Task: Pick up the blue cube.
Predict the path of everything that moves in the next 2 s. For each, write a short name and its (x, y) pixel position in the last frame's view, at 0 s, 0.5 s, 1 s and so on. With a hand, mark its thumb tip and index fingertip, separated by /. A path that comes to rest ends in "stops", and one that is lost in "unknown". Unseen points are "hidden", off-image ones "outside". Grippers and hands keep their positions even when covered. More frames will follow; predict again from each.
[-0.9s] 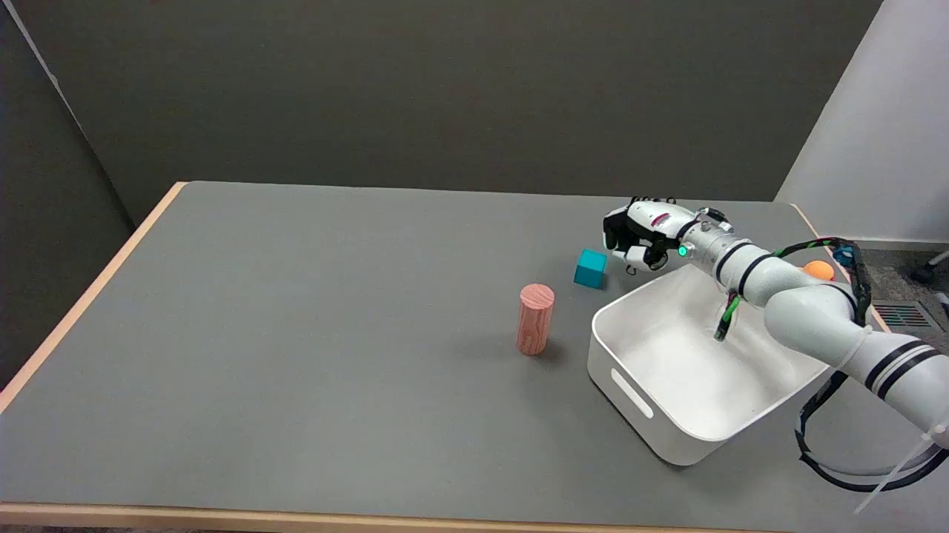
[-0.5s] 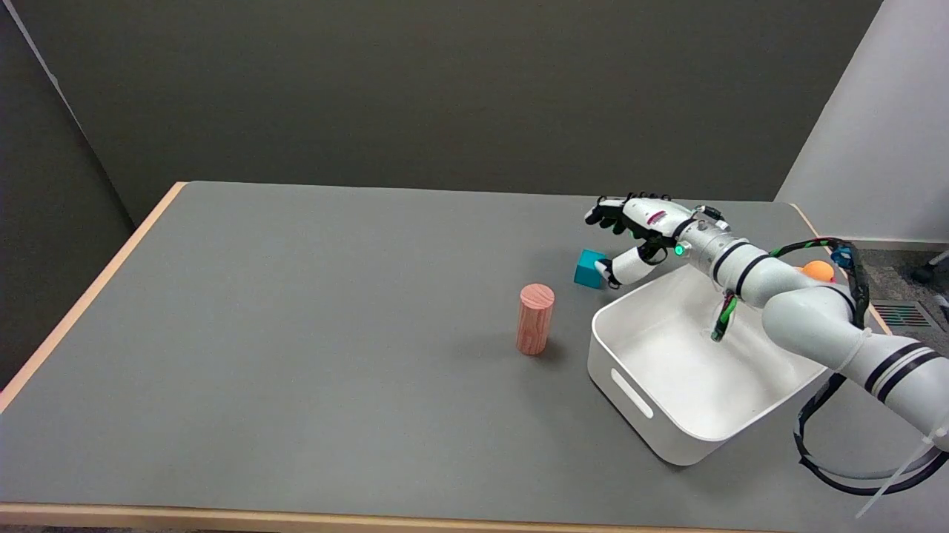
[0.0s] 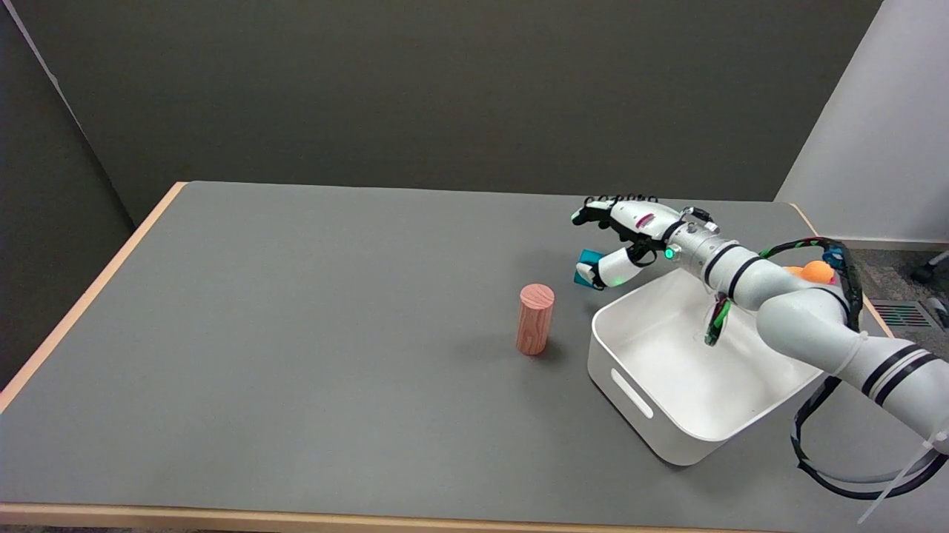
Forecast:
white robot hand: (578, 266)/(574, 222) (577, 278)/(571, 235) (581, 284)/(572, 245) (581, 281)/(575, 247) (577, 274)/(581, 245)

